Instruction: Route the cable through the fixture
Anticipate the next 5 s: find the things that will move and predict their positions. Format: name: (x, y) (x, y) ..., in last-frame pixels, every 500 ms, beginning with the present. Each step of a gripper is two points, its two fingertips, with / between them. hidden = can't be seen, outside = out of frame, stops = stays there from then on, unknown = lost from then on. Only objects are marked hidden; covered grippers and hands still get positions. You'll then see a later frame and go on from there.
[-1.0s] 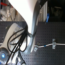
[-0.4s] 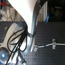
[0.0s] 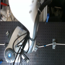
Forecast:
white cable with colored marks: (32, 45) (32, 45) (32, 45) (32, 45) (32, 45) (32, 45) (32, 45) (32, 46) stops
robot gripper: (21, 43)/(20, 45) (20, 42)/(18, 44) (21, 42)/(19, 44) (20, 41)/(19, 43) (21, 41)/(19, 43) (21, 41)/(20, 43) (21, 41)/(20, 43) (18, 42)/(16, 44) (19, 42)/(17, 44) (19, 41)/(18, 43) (19, 41)/(18, 43)

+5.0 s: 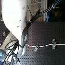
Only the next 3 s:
robot gripper: (19, 41)/(18, 43) (20, 41)/(18, 43) (20, 41)/(18, 43) (19, 42)/(18, 44) (18, 43)/(17, 45) (17, 42)/(16, 44) (17, 42)/(15, 44)

